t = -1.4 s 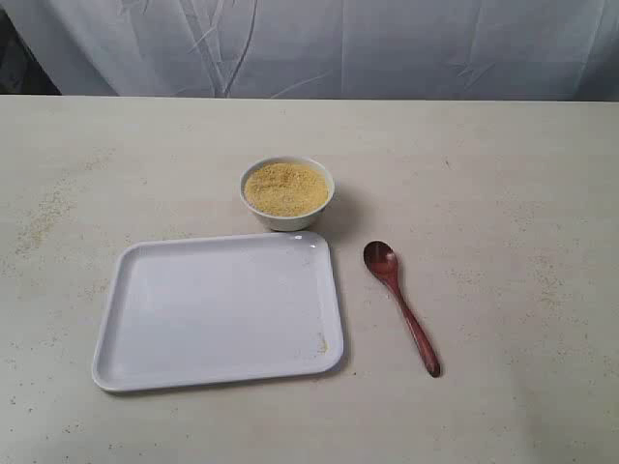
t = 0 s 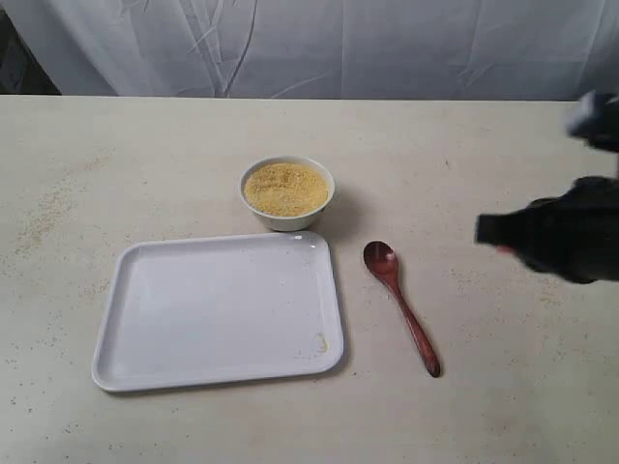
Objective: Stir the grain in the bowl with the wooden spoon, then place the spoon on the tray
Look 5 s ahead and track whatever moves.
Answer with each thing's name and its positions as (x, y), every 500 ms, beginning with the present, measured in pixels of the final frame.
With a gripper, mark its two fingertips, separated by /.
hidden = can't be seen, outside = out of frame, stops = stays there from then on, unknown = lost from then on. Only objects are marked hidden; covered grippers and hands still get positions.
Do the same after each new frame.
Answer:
wooden spoon: (401, 305) (410, 283) (418, 261) (348, 152) hidden hidden hidden hidden hidden hidden hidden
robot's right gripper: (502, 222)/(502, 222) (392, 318)/(439, 302) (419, 311)/(430, 305) (371, 115)/(383, 107) (348, 188)/(351, 176) (336, 207)/(336, 195) (343, 172)/(343, 158) (366, 179)/(366, 166) (345, 204)/(344, 191) (345, 171)/(343, 158) (342, 208)/(344, 195)

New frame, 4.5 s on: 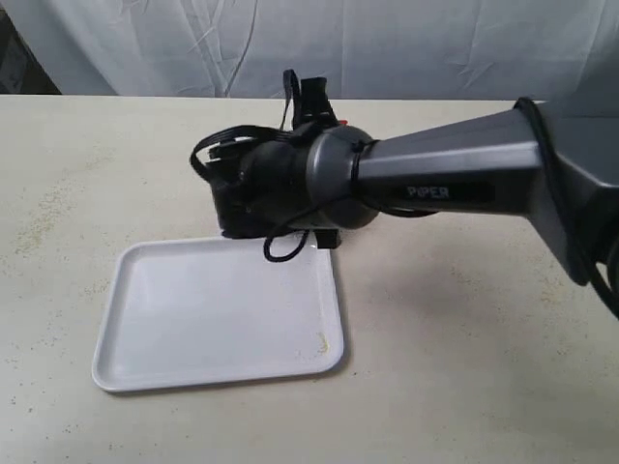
robot's right gripper: (345, 171)/(343, 158) (342, 208)/(344, 195) (350, 180)/(350, 166) (288, 204)/(295, 192) (197, 320)/(209, 308) (174, 203)/(180, 197) (348, 232)/(349, 230) (461, 404)/(462, 403) outside outside outside

